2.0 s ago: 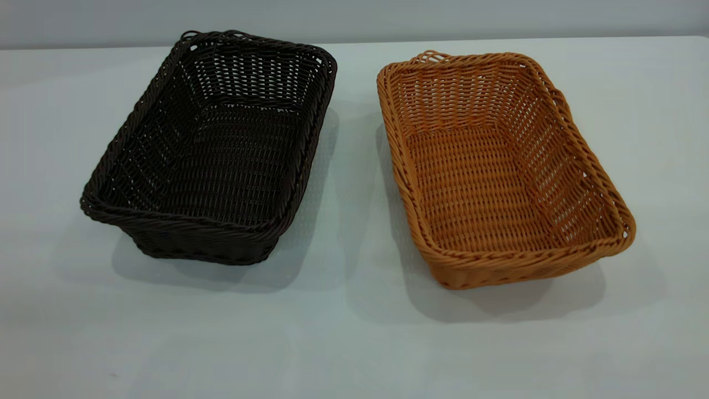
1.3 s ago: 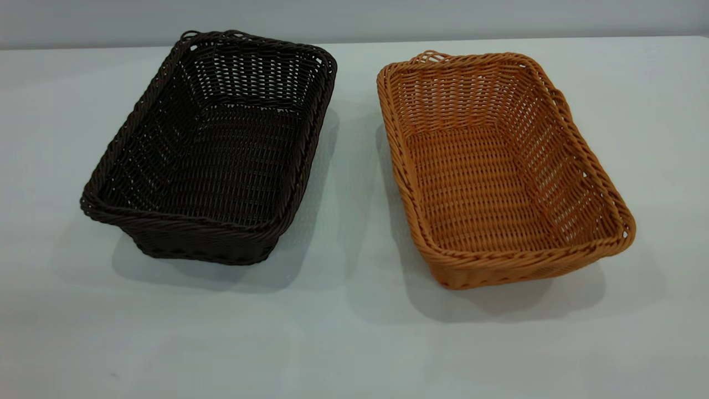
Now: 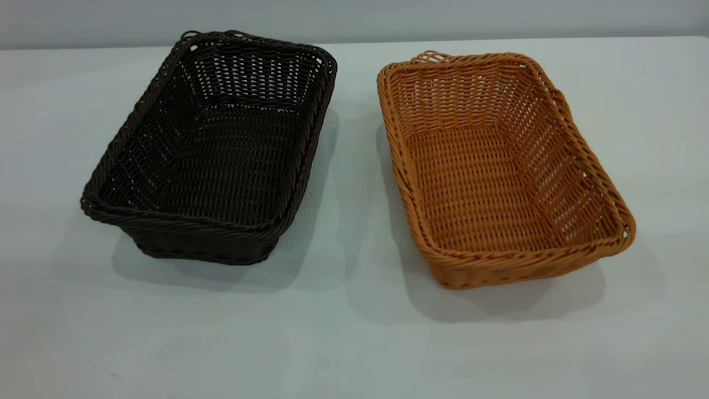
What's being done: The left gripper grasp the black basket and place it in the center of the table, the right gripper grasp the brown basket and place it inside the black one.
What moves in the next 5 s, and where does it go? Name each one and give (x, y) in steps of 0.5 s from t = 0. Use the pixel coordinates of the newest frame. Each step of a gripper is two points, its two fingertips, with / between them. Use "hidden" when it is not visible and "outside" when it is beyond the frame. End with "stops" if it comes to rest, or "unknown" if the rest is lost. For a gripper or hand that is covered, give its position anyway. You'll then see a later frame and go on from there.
black wicker basket: (213, 147) (213, 147) (213, 147) (213, 147) (213, 147) (213, 147) (222, 151) (239, 157) (257, 163) (278, 168) (304, 170)
brown wicker basket: (498, 170) (498, 170) (498, 170) (498, 170) (498, 170) (498, 170) (498, 141) (498, 89) (498, 38) (493, 11) (483, 7)
robot's left gripper: outside outside outside outside outside (47, 67)/(93, 64) (129, 118)/(168, 118) (154, 159)/(160, 160) (159, 153)/(164, 154) (276, 132)/(277, 137) (315, 126)/(315, 132)
robot's right gripper: outside outside (502, 177)/(544, 248) (480, 245)/(512, 306) (495, 243)/(521, 296) (485, 251)/(512, 298) (487, 252)/(515, 297) (505, 272)/(512, 283) (543, 153)/(547, 160) (543, 10)/(547, 18) outside

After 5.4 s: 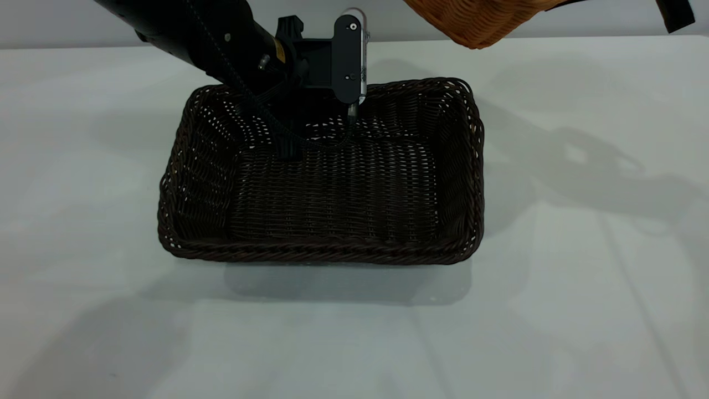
black wicker basket: (322, 172) (339, 160) (355, 148) (358, 146) (358, 146) (358, 146) (361, 150) (365, 153) (369, 157) (386, 156) (387, 155)
brown wicker basket: (476, 4) hidden hidden hidden hidden (421, 13) (401, 44) (380, 76) (358, 108) (379, 110) (386, 116)
robot's left gripper: (324, 113)/(324, 119) (333, 91)/(334, 110) (336, 65)/(341, 94) (338, 50)/(350, 78) (294, 3)/(314, 32) outside outside stops
robot's right gripper: outside outside outside outside outside (510, 1)/(515, 7) (466, 95)/(472, 96) (462, 138)/(468, 139) (466, 137)/(490, 142) (461, 117)/(510, 126) (498, 76)/(547, 76)

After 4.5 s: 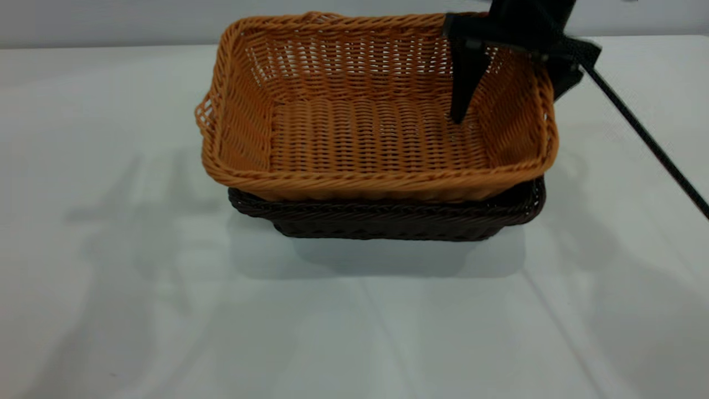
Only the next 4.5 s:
robot's right gripper: (461, 114)/(510, 123) (499, 72)/(548, 72) outside outside stops

